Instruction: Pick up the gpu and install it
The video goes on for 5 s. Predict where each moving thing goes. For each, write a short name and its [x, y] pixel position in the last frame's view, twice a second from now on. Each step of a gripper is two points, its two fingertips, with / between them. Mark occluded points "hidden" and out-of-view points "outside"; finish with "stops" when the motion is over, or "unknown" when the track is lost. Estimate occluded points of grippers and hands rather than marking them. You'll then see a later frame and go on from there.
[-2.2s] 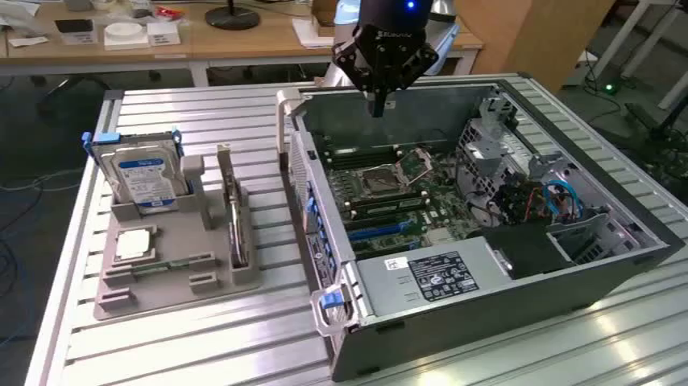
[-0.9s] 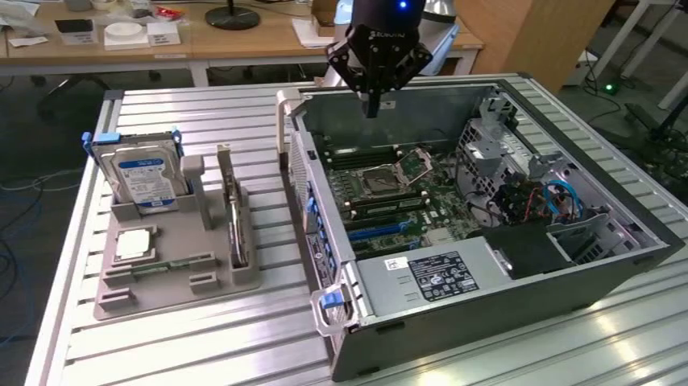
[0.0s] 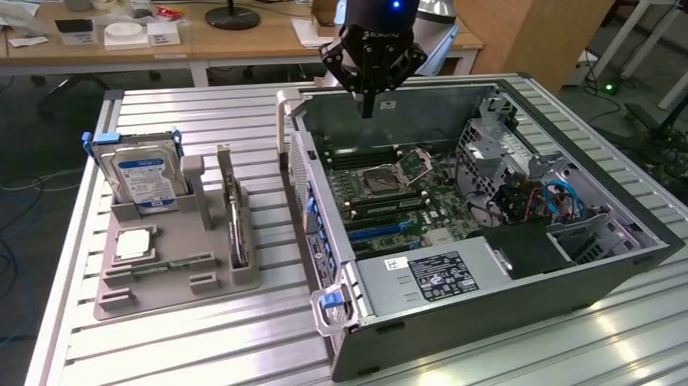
gripper: [364, 114]/[363, 114] [362, 115]/[361, 115] [360, 115]/[359, 115] [357, 115]/[357, 115] [356, 115]/[355, 115] [354, 115]/[353, 115] [352, 115]/[352, 115] [351, 116]/[350, 116] stops

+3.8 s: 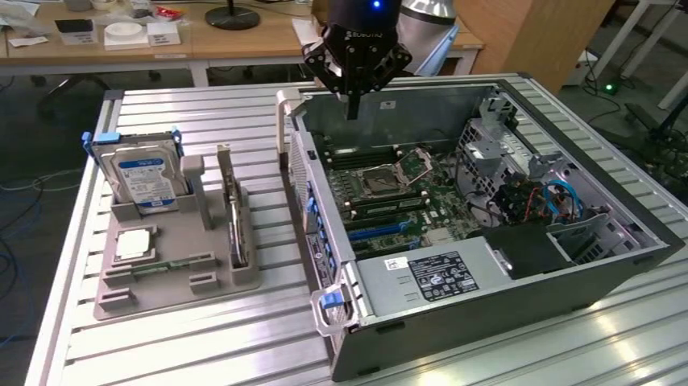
gripper: [350, 116]/[349, 116] [348, 116]/[348, 116] [346, 116]/[346, 116] [345, 116]/[345, 116] [344, 116]/[343, 116] [342, 116]/[342, 116] [340, 116]/[340, 117] [337, 117]/[337, 117] [332, 117]/[331, 117] [328, 118]/[327, 118] [322, 118]/[322, 118]

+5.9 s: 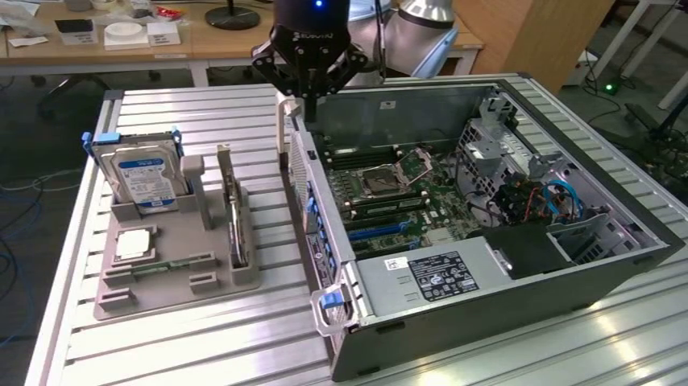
gripper: [309, 119]/[308, 119] [298, 120]/[298, 120] [286, 122]/[286, 122] [274, 123]/[273, 123] [262, 124]/[262, 124] [251, 125]/[251, 125] [243, 126]/[242, 126] [236, 128]/[235, 128] [228, 131]/[227, 131] [223, 133]/[222, 133] [220, 136]/[219, 136]

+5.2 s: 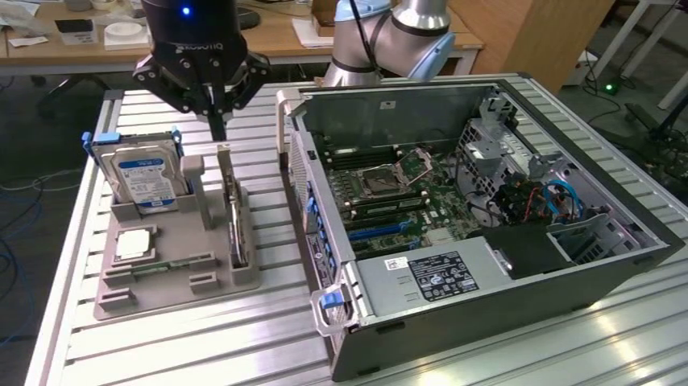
gripper: [220, 137]/[219, 137] [220, 138]/[219, 138] [220, 138]/[219, 138] [220, 138]/[219, 138] [220, 138]/[219, 139] [226, 138]/[212, 139] [236, 136]/[202, 139] [243, 134]/[194, 138] stops

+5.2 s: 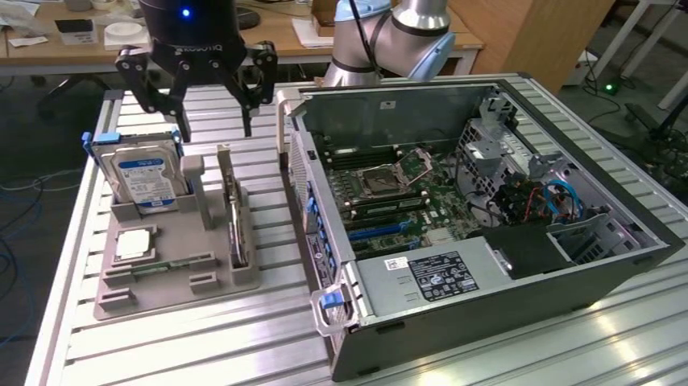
gripper: [245, 133]/[190, 138] [245, 137]/[190, 142] [246, 141]/[191, 146] [246, 142]/[192, 149] [246, 143]/[192, 150] [246, 146]/[192, 153] [246, 150]/[193, 156] [247, 153]/[194, 160] [247, 157]/[195, 163] [248, 161]/[196, 168] [249, 166]/[198, 173]

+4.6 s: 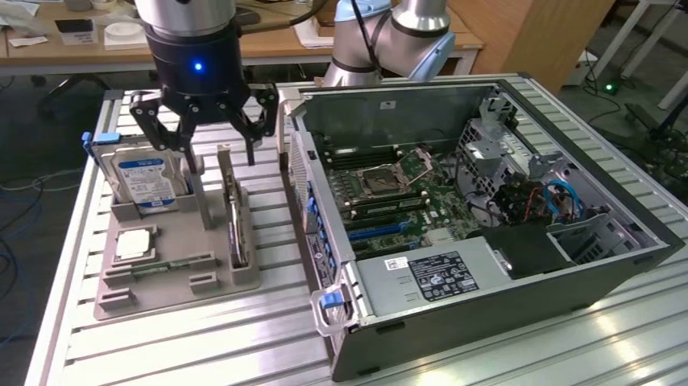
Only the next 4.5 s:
gripper: [248, 162]/[197, 169] [249, 166]/[198, 173] [249, 169]/[198, 176] [249, 172]/[199, 179] [250, 177]/[200, 184] [250, 182]/[202, 189] [251, 187]/[203, 194] [252, 192]/[204, 199] [252, 196]/[205, 204] [253, 200]/[206, 208]

